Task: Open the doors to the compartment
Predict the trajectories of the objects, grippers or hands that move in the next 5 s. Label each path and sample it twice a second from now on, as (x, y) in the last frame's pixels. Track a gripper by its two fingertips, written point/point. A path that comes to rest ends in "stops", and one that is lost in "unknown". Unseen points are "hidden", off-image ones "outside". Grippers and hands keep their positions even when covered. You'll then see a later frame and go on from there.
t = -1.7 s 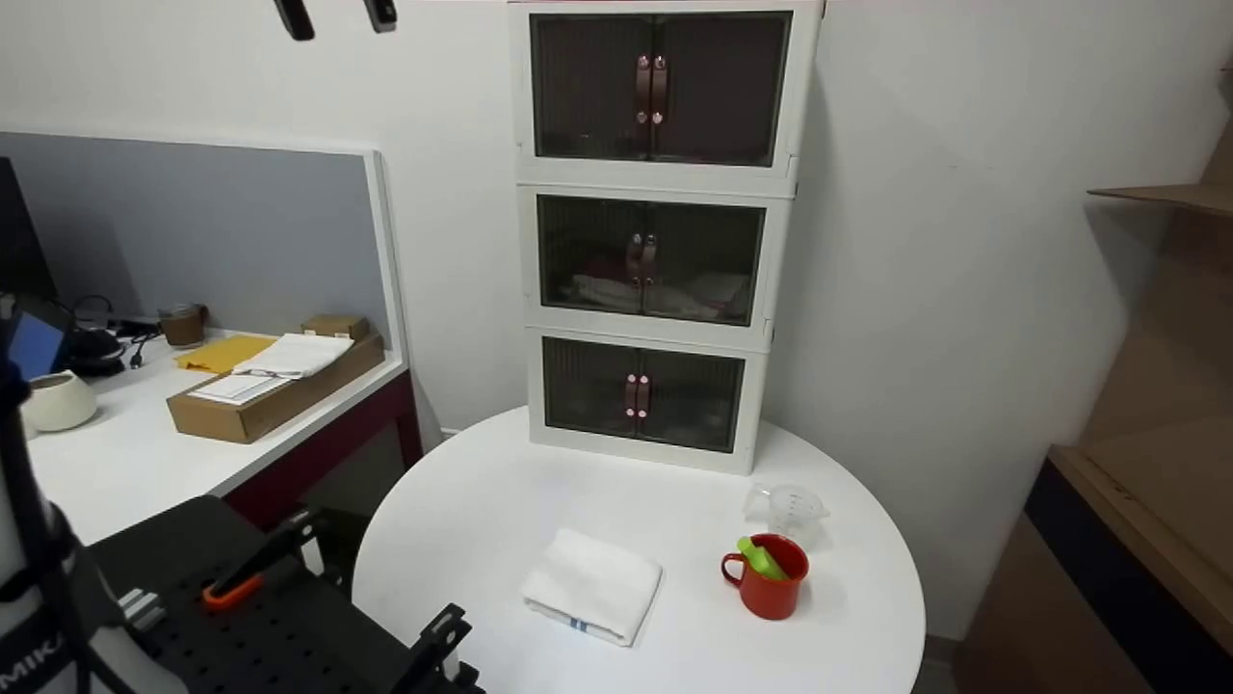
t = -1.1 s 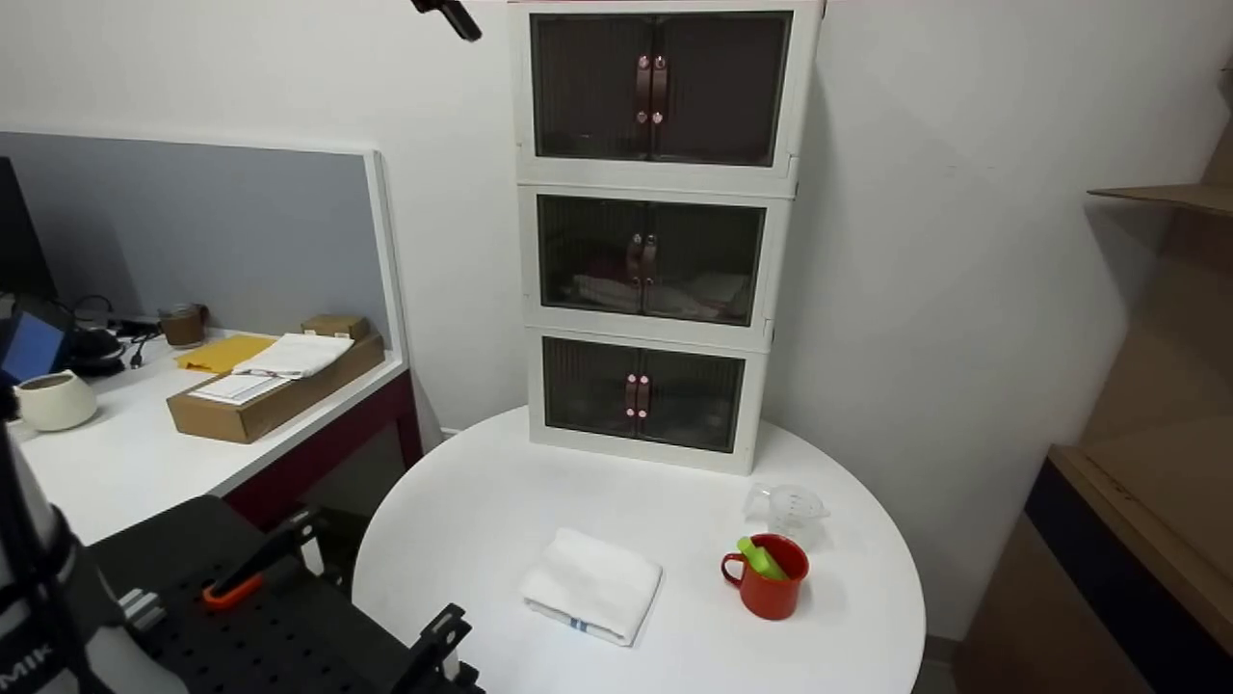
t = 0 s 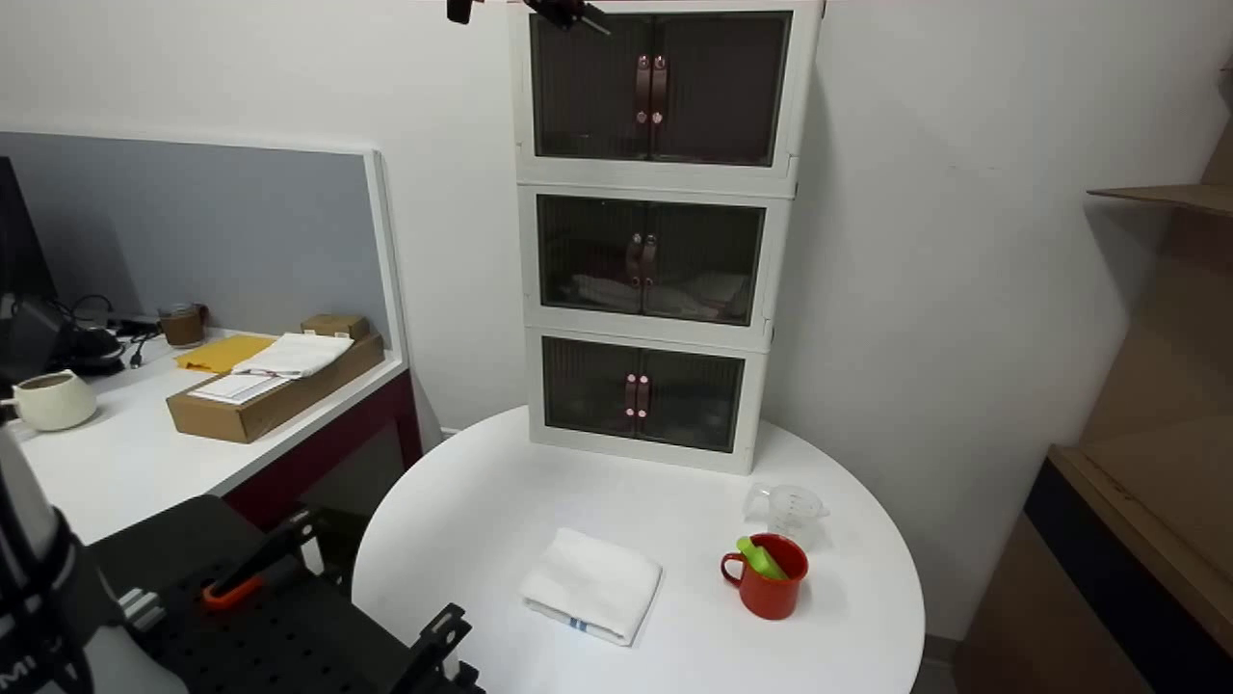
gripper: outside/(613, 22) outside/(604, 38) (618, 4)/(619, 46) (646, 21)/(634, 53) (650, 50)/(629, 79) (657, 50)/(632, 80) (668, 55)/(643, 85) (666, 55)/(641, 87) (659, 62)/(633, 94) (667, 66)/(644, 94) (666, 71)/(650, 88)

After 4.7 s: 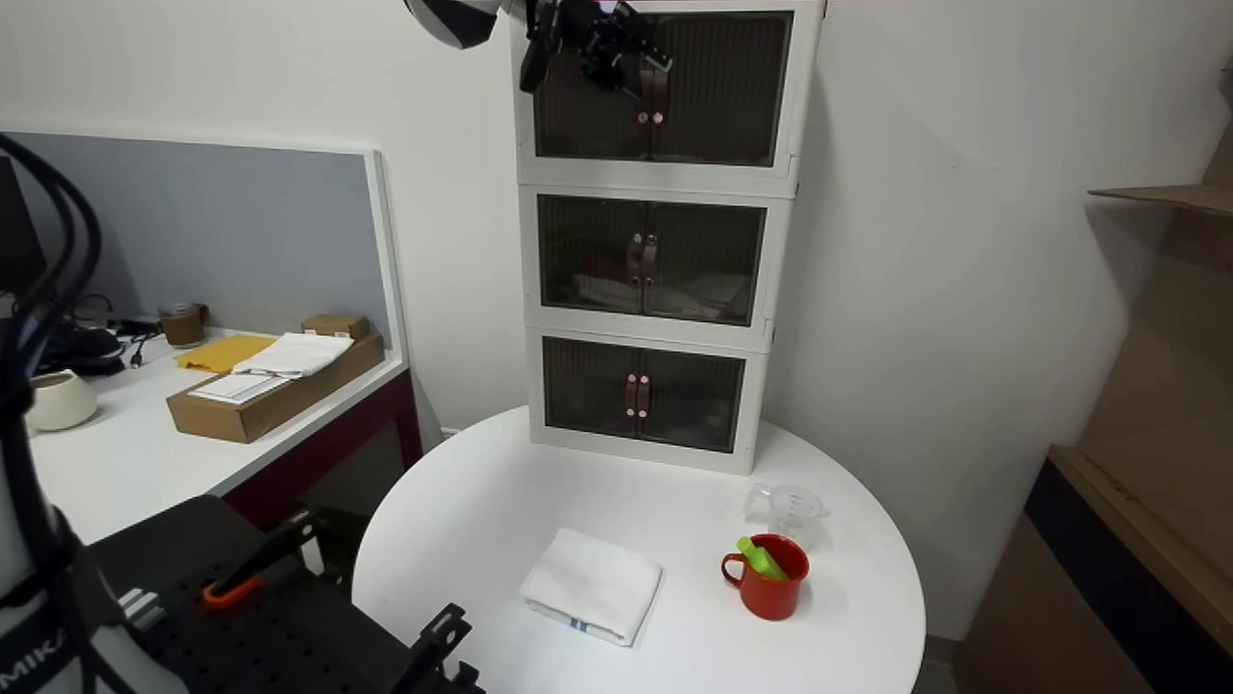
gripper: (669, 65)/(647, 91) (661, 77)/(650, 88) (650, 86)/(649, 87) (638, 85)/(638, 87) (618, 81)/(616, 84) (574, 57)/(561, 79) (540, 30)/(511, 61) outside/(551, 13) outside/(591, 8) outside/(589, 12) outside/(572, 32)

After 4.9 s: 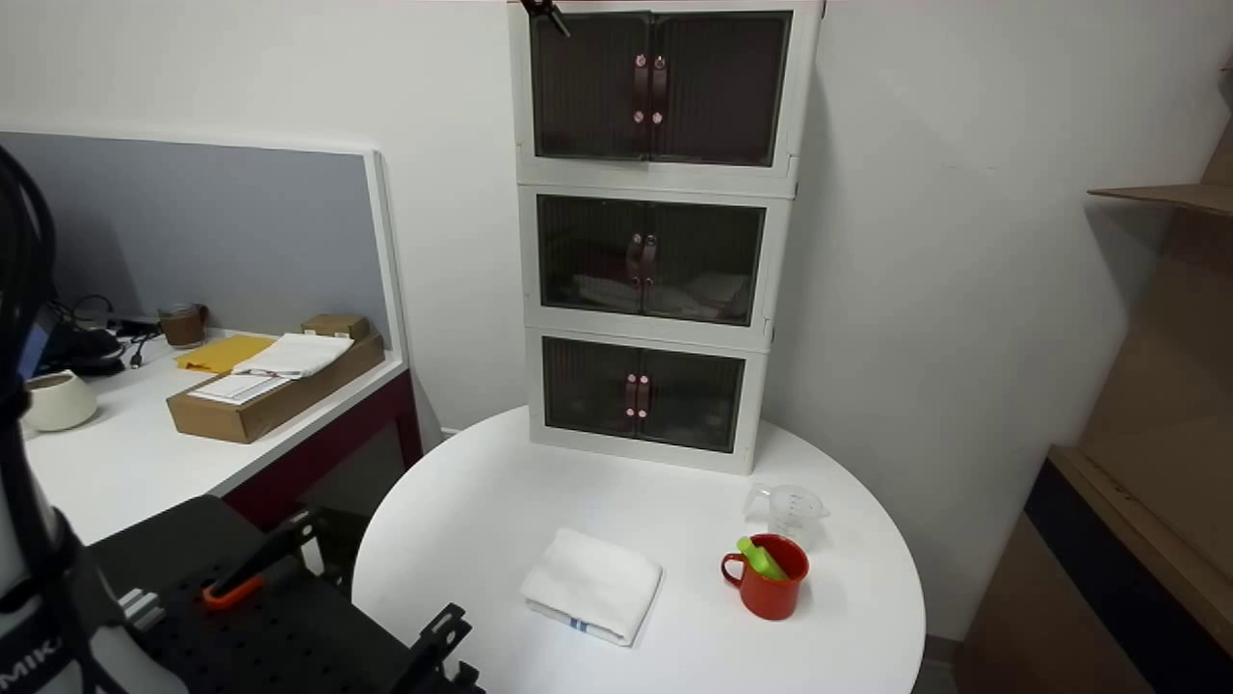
dark ribbed cabinet door: (589, 85) (589, 85) (589, 85) (589, 85) (589, 85) (585, 84) (582, 83) (571, 81) (547, 80) (522, 79) (506, 79)
gripper: outside/(575, 31) outside/(586, 23) outside/(625, 10) outside/(616, 29) (664, 13)/(614, 43) (649, 25)/(600, 52) (607, 39)/(559, 63) (590, 20)/(542, 54) (564, 31)/(516, 68) (550, 22)/(505, 58) (528, 18)/(483, 51)

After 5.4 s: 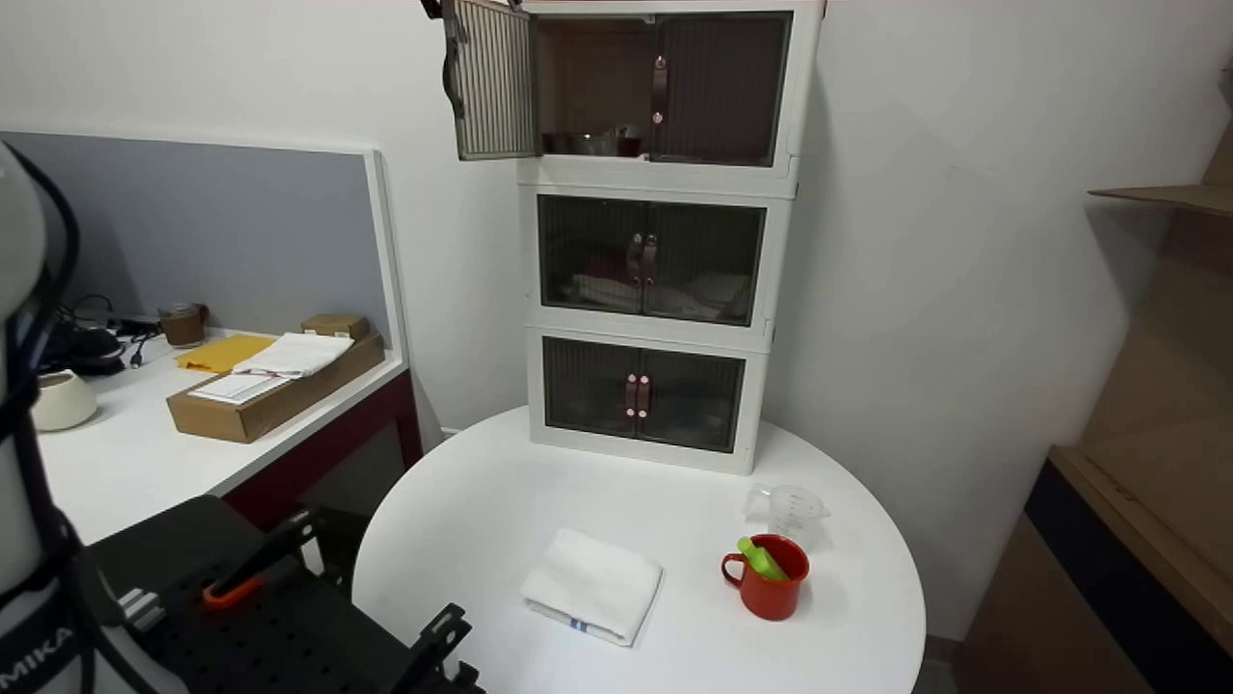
gripper: (520, 10)/(475, 42) outside outside outside (664, 6)/(602, 21) (688, 33)/(627, 44) (675, 63)/(619, 68) (645, 61)/(591, 61) (656, 52)/(601, 51) (680, 75)/(627, 72) (689, 86)/(639, 85)

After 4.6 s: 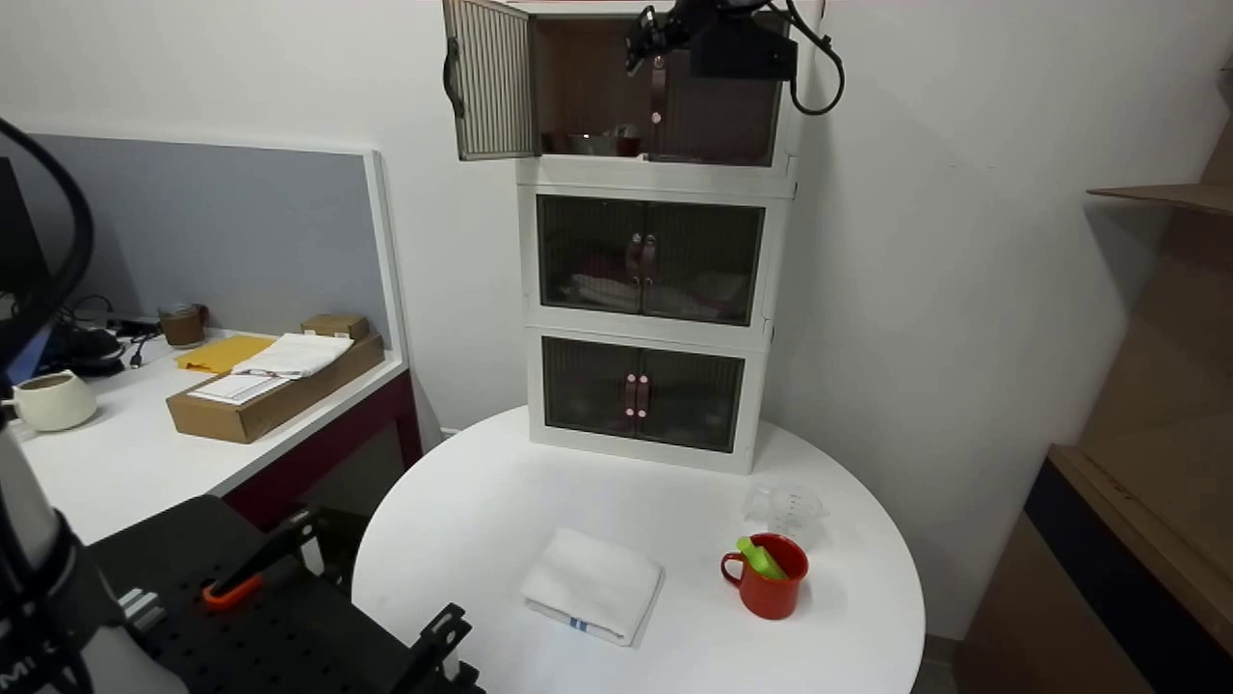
gripper: (684, 78)/(630, 76) (686, 88)/(637, 87) (650, 106)/(609, 102) (647, 106)/(629, 104) (641, 104)/(638, 104) (640, 104)/(636, 103) (645, 99)/(624, 97) (668, 53)/(612, 50) outside outside outside

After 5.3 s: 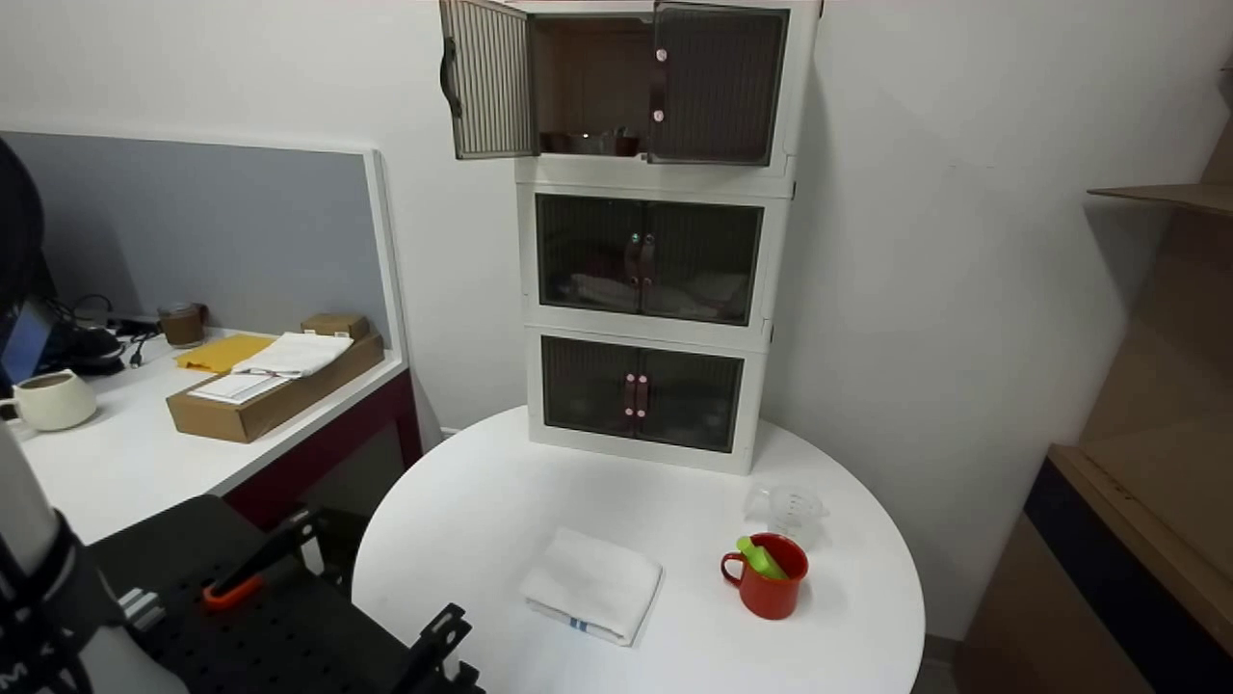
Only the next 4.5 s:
dark ribbed cabinet door: (717, 85) (717, 85) (717, 85) (717, 85) (717, 85) (724, 84) (733, 84) (743, 83) stops
gripper: outside outside (691, 0)/outside (703, 21)/(655, 9) (713, 32)/(666, 23) (728, 14)/(678, 10) (771, 37)/(714, 35) outside outside (616, 71)/(555, 77)

